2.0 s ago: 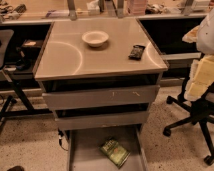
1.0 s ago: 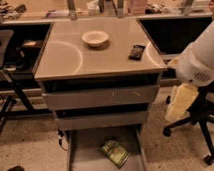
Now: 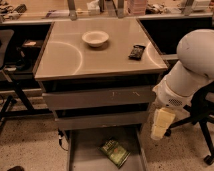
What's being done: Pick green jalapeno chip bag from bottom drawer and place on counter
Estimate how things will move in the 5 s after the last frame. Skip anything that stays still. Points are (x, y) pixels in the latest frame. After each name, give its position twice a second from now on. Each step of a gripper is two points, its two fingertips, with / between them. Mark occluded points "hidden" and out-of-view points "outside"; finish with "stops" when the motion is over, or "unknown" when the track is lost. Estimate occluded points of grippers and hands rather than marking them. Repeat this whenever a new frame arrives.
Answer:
robot gripper with yellow fingers: (155, 138)/(153, 90) (146, 147)/(150, 108) (142, 149)/(149, 114) (141, 154)/(148, 120) (136, 160)/(144, 130) (132, 162)/(141, 136) (130, 163)/(140, 138) (128, 163)/(138, 140) (125, 163)/(136, 141) (122, 163)/(133, 142) (119, 163)/(129, 142)

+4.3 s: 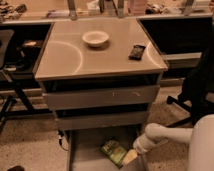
robot gripper with yellow fingers: (123, 164)/(134, 142) (120, 163)/(130, 142) (117, 162)/(127, 142) (114, 162)/(124, 142) (113, 161)/(123, 142) (113, 161)/(123, 142) (113, 161)/(123, 142) (113, 162)/(122, 142) (113, 162)/(122, 143) (114, 160)/(119, 148) (114, 158)/(117, 152)

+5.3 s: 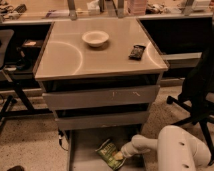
green jalapeno chip bag: (111, 154) (111, 152) (112, 150) (113, 148) (114, 147) (116, 146) (116, 146) (116, 146) (116, 145) (114, 139) (110, 132)
robot gripper with yellow fingers: (115, 157)/(116, 153) (115, 155)/(117, 152) (116, 154)/(117, 150) (118, 151)/(119, 148) (119, 150)/(120, 147) (120, 150)/(121, 147) (121, 151)/(122, 147) (122, 151)/(122, 147) (122, 150)/(122, 146) (121, 145)/(122, 141) (119, 137)/(120, 133)

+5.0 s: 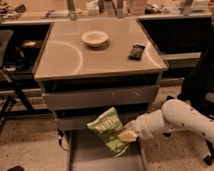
green jalapeno chip bag: (110, 132) (110, 129) (109, 126) (110, 114) (108, 98) (108, 90) (107, 81) (105, 70) (102, 62) (100, 56) (98, 50)
robot gripper with yellow fingers: (119, 137)/(120, 133) (119, 135)/(120, 130) (119, 132)/(120, 127) (121, 120)/(122, 115) (120, 104)/(121, 98) (120, 96)/(121, 90) (119, 87)/(120, 81) (118, 76)/(119, 70) (115, 67)/(115, 61) (112, 61)/(113, 55) (110, 54)/(110, 49)

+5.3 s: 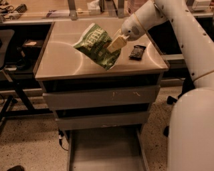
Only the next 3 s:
green jalapeno chip bag: (97, 46) (93, 45) (89, 46) (82, 48) (77, 50) (75, 48) (75, 48)
robot gripper with yellow fingers: (108, 50)/(109, 45) (104, 48)/(104, 43) (99, 48)/(99, 43) (91, 50)/(91, 45) (84, 52)/(85, 47) (83, 51)/(83, 46) (82, 50)/(82, 45)

